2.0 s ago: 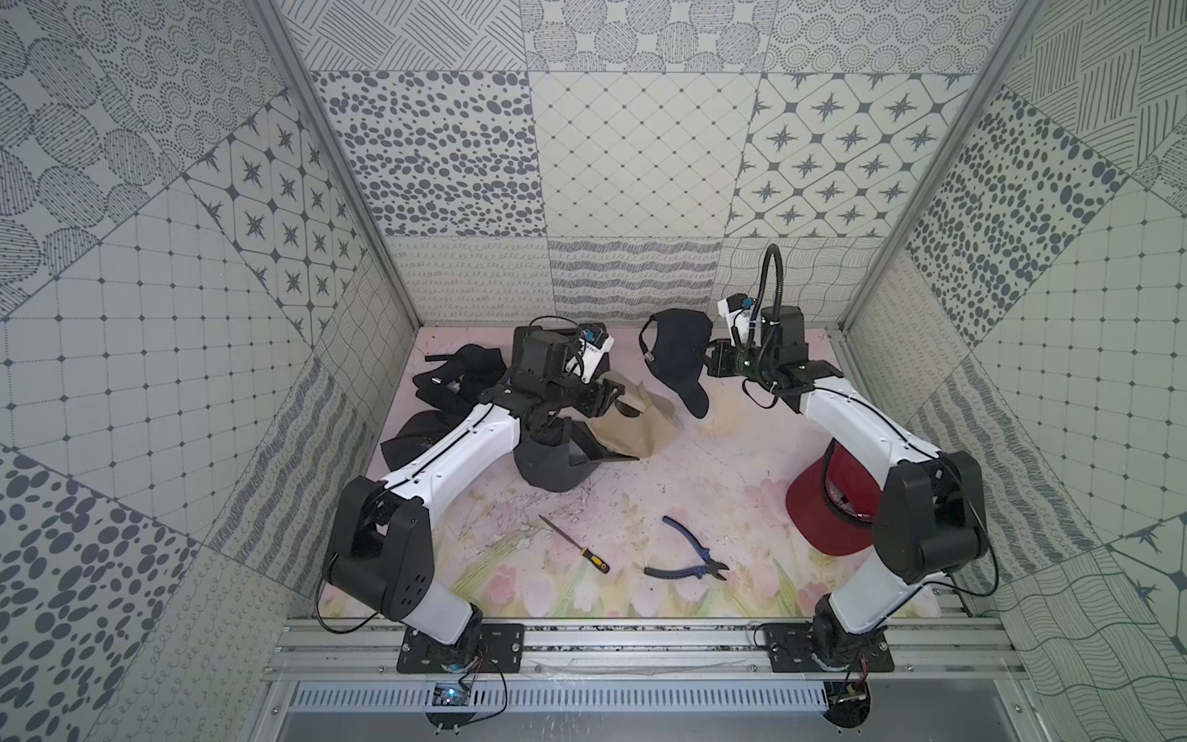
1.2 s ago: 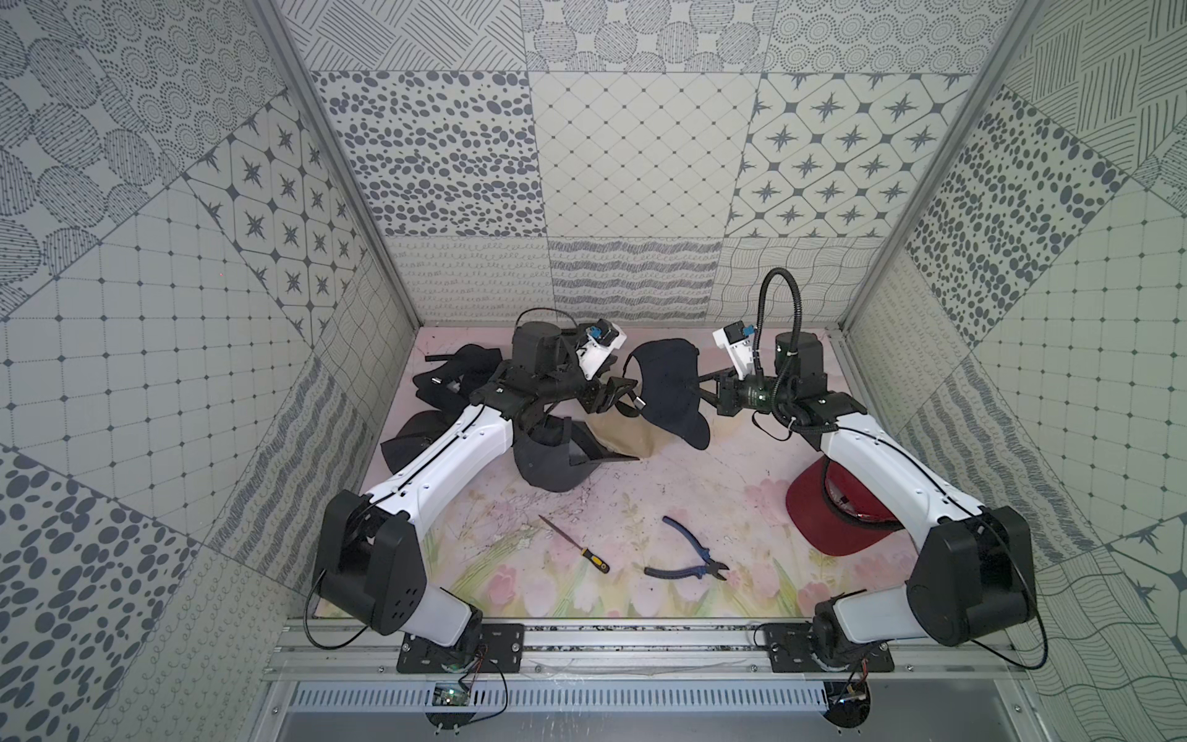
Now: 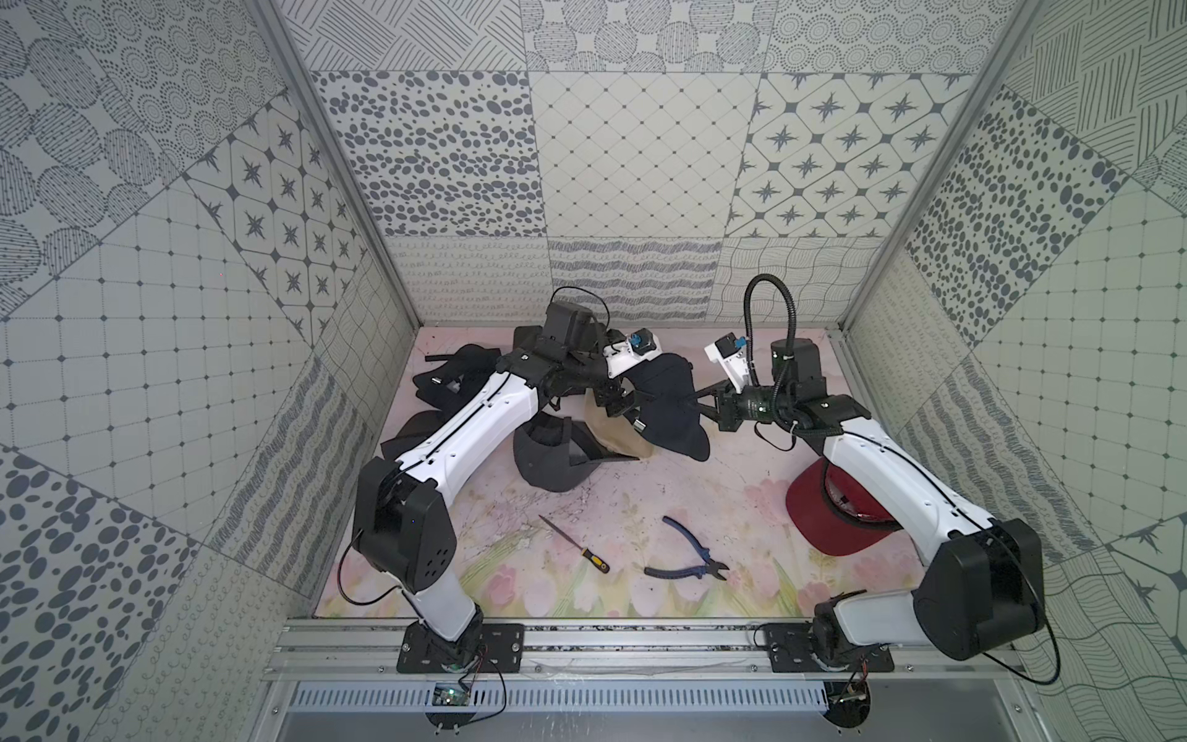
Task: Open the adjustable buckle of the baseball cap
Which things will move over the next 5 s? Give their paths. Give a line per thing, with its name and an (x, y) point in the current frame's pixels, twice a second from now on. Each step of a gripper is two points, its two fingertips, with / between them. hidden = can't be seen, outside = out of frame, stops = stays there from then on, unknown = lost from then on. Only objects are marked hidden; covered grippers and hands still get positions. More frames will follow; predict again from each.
navy baseball cap: (668, 403) (672, 398) (665, 382) (668, 366) (668, 361) (668, 357) (674, 364) (696, 374) (688, 381) (685, 386) (680, 394)
robot's left gripper: (640, 355)/(653, 398) (656, 377)/(656, 378) (655, 360)/(656, 360) (660, 344)/(660, 344) (661, 338)/(661, 338) (658, 342)/(659, 342) (648, 342)/(670, 344) (645, 323)/(669, 344) (663, 336)/(675, 357) (686, 351)/(693, 367) (691, 363)/(691, 363)
robot's right gripper: (684, 402)/(685, 401) (688, 394)/(689, 393) (705, 383)/(727, 381) (688, 392)/(699, 406) (694, 383)/(697, 406) (693, 381)/(694, 393) (700, 366)/(700, 367) (704, 350)/(705, 351) (700, 357)/(700, 357) stops

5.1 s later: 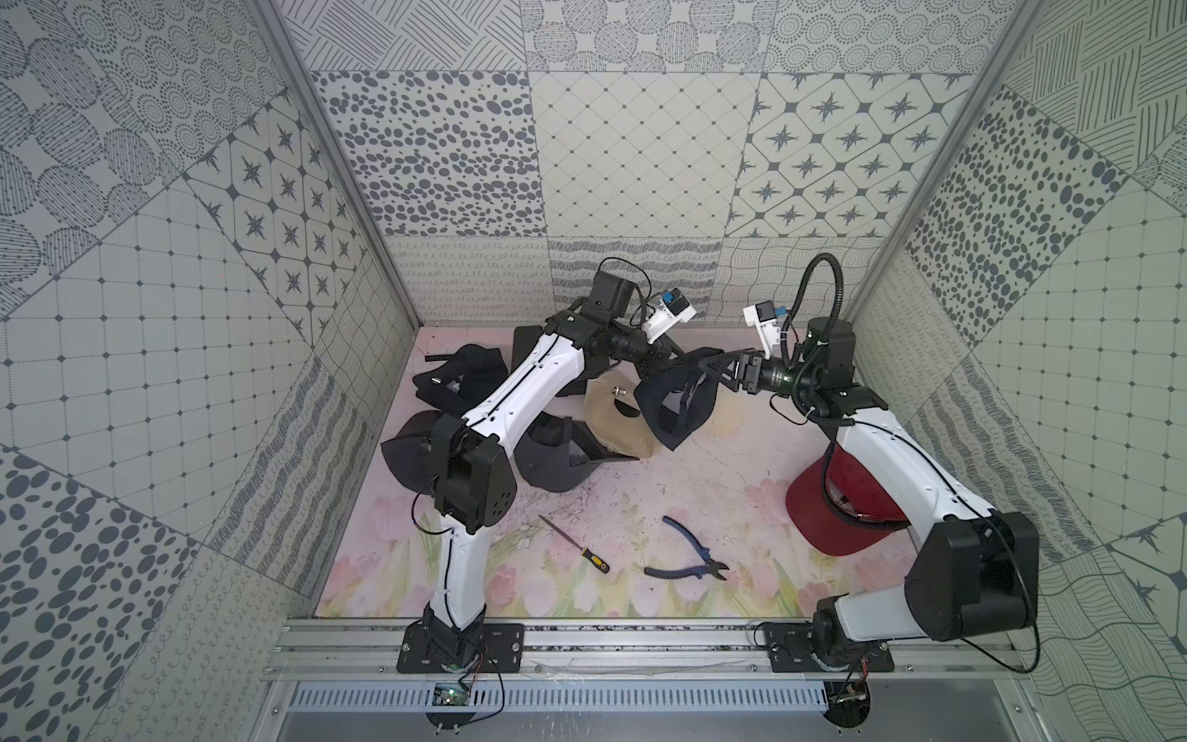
robot's right gripper: (701, 362)/(711, 360) (711, 369)/(722, 373) (690, 378)/(702, 385) (686, 371)/(697, 377) (692, 369)/(698, 372) (697, 371)/(698, 372) (719, 386)/(723, 387) (710, 398)/(724, 402) (698, 398)/(705, 400) (697, 389)/(699, 390) (702, 380)/(702, 380)

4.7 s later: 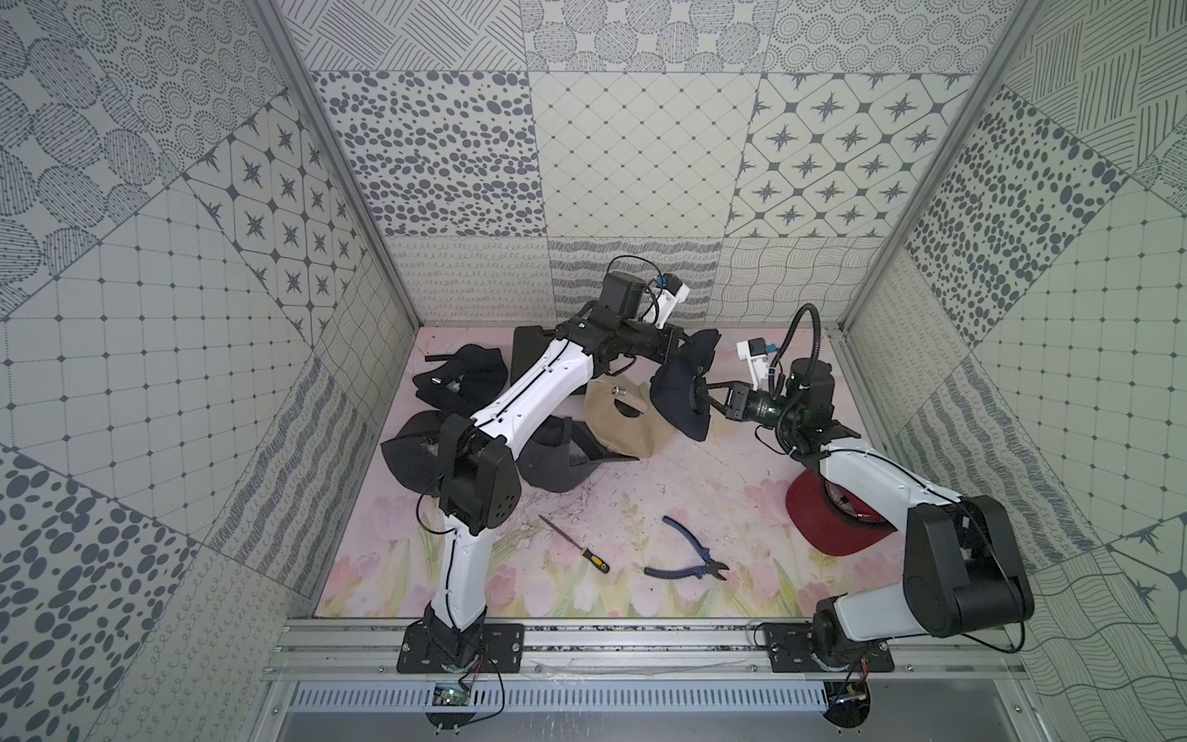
navy baseball cap: (683, 386) (683, 395) (686, 398) (685, 402) (684, 407) (687, 392) (690, 372) (693, 356) (676, 356) (662, 356) (662, 356)
robot's left gripper: (695, 345)/(696, 346) (679, 342)/(697, 349) (670, 354)/(684, 365) (686, 354)/(696, 367) (693, 357)/(699, 367) (704, 357)/(704, 358) (710, 337)/(710, 337) (707, 309)/(708, 309) (675, 312)/(690, 318) (656, 321)/(678, 333) (660, 346)/(680, 364)
robot's right gripper: (698, 389)/(699, 389) (703, 375)/(704, 375) (702, 368)/(703, 368) (698, 372)/(699, 372) (700, 371)/(701, 371) (702, 371)/(703, 371) (705, 380)/(706, 379) (725, 390)/(744, 393) (776, 400)/(808, 418) (812, 443)/(847, 467) (816, 455)/(840, 469)

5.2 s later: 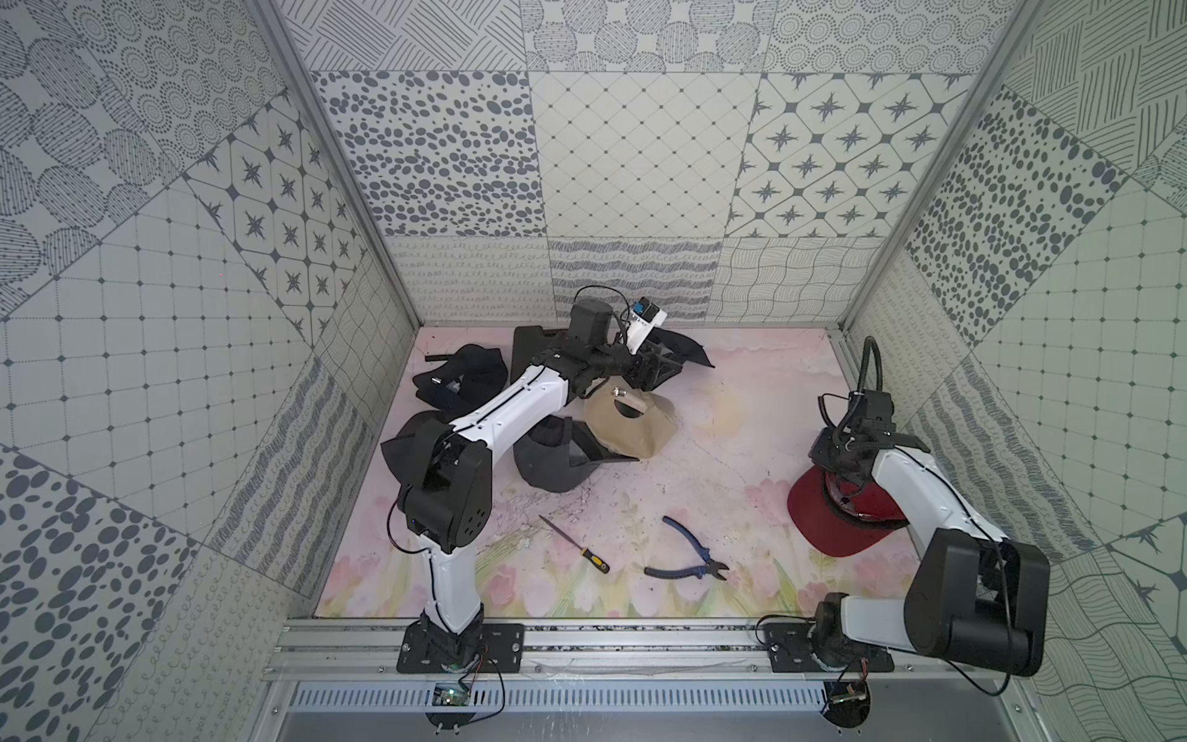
red baseball cap: (848, 499) (840, 477) (790, 435) (744, 414) (730, 401) (718, 394) (710, 380) (702, 366) (703, 362) (708, 366) (712, 369)
robot's left gripper: (662, 351)/(680, 369) (670, 359)/(687, 378) (681, 368)/(695, 389) (678, 361)/(693, 381) (658, 351)/(676, 362) (647, 349)/(666, 355) (649, 345)/(668, 349) (659, 348)/(673, 352) (666, 345)/(667, 346) (680, 343)/(682, 344) (689, 344)/(691, 345)
robot's right gripper: (822, 456)/(832, 463) (824, 443)/(827, 445) (796, 414)/(799, 415) (751, 405)/(754, 406) (737, 397)/(739, 396) (722, 401)/(724, 399) (701, 413)/(703, 410) (685, 405)/(686, 402) (698, 410)/(726, 388) (730, 408)/(751, 395) (726, 399)/(733, 398)

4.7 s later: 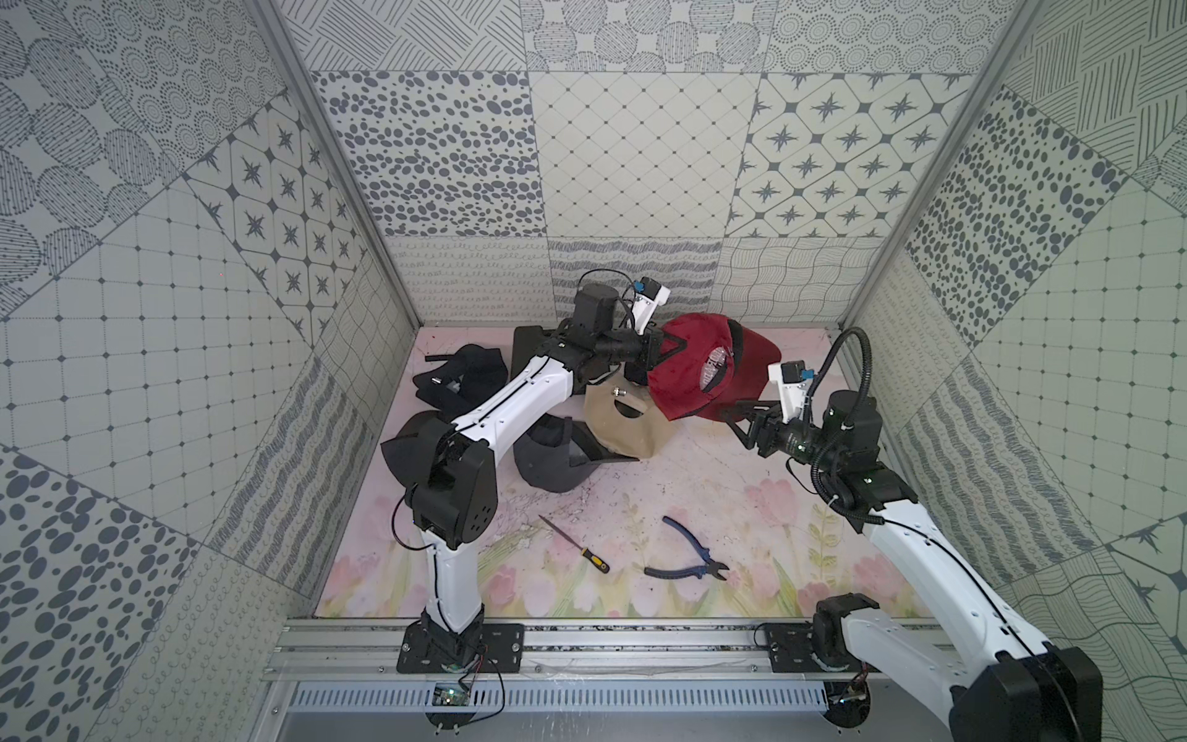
red baseball cap: (710, 367) (713, 370) (718, 383) (728, 406) (724, 415) (715, 416) (724, 421) stops
robot's left gripper: (684, 344)/(685, 344) (692, 344)/(693, 345) (693, 344)/(695, 345) (688, 341)/(702, 351) (684, 345)/(701, 359) (680, 354)/(697, 369) (677, 367)/(693, 381) (674, 379)/(689, 392) stops
robot's right gripper: (722, 410)/(736, 404) (728, 395)/(733, 395) (731, 391)/(731, 391) (741, 380)/(742, 380) (739, 379)/(740, 379) (724, 393)/(726, 392) (723, 420)/(747, 424) (746, 401)/(762, 408) (735, 406)/(746, 411) (737, 416)/(748, 421) (736, 426)/(742, 430)

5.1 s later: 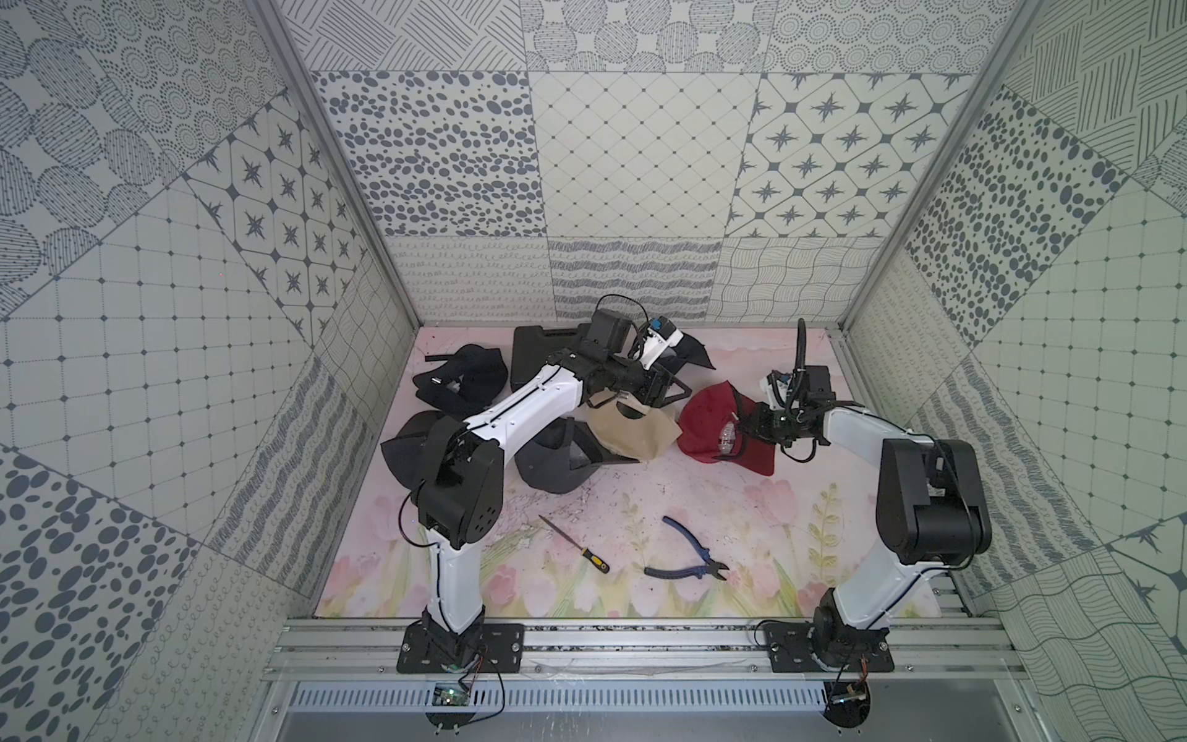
robot's left gripper: (675, 381)/(690, 393) (671, 385)/(688, 398) (670, 384)/(687, 399) (680, 386)/(691, 400) (691, 384)/(699, 397) (703, 384)/(703, 385) stops
robot's right gripper: (737, 428)/(741, 429) (736, 413)/(737, 413) (728, 400)/(729, 400) (718, 392)/(719, 392) (712, 390)/(712, 390) (715, 396)/(715, 396) (720, 407)/(725, 407) (734, 383)/(755, 383) (722, 366)/(738, 365) (711, 375)/(724, 373) (709, 377)/(719, 375)

